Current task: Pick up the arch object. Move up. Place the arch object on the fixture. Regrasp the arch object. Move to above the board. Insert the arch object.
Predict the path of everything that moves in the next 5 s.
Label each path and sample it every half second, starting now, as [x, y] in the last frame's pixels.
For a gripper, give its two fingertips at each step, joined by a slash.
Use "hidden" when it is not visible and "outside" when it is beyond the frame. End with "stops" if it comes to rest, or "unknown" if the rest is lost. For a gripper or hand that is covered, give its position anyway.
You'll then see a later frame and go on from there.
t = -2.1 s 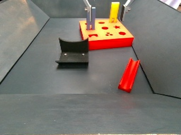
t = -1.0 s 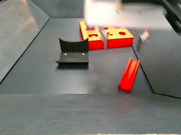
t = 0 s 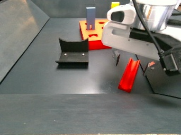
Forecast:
red arch piece: [130, 75] [130, 75] [128, 75] [125, 74] [124, 74] [124, 75] [125, 70] [127, 63] [129, 58] [131, 51] [133, 44]
gripper: [117, 65]/[142, 73] [114, 69]/[138, 78] [109, 78]/[131, 88] [114, 80]/[128, 86] [115, 81]/[125, 86] [115, 82]/[125, 86] [115, 77]/[126, 82] [116, 71]/[128, 76] [117, 65]/[129, 71] [119, 60]/[131, 65] [121, 52]/[134, 57]

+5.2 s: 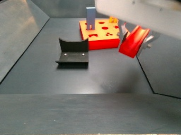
red arch piece: [134, 42] [134, 29] [113, 22] [95, 18] [85, 15] [78, 10] [72, 12] [74, 27] [74, 39] [74, 42] [74, 43]
gripper: [122, 48]/[136, 53] [121, 36]/[136, 41] [100, 27]/[112, 28] [88, 25]/[99, 25] [78, 22]/[90, 23] [71, 18]/[83, 18] [66, 18]/[78, 18] [69, 34]/[79, 34] [69, 49]/[79, 48] [69, 55]/[78, 55] [62, 48]/[82, 48]

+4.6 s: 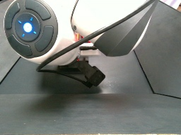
gripper: [65, 55]/[82, 55] [61, 46]/[82, 46] [58, 32]/[82, 32] [56, 11]/[80, 10] outside outside outside outside outside outside [61, 14]/[83, 12]

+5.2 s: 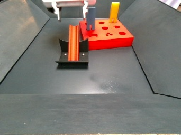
red arch piece: [74, 43] [74, 41] [76, 37] [78, 23] [81, 8] [88, 0] hidden hidden [98, 0] stops
gripper: [61, 20]/[83, 19] [63, 34]/[83, 33] [71, 28]/[80, 28] [73, 12]/[84, 11] outside outside outside outside outside outside outside

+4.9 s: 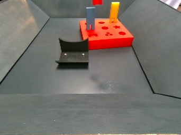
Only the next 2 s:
red arch piece: [98, 0] [96, 0] [92, 14] [94, 17] [92, 23]
gripper: outside outside [87, 4]/[96, 3] [89, 9]/[98, 9] [86, 16]/[95, 15]

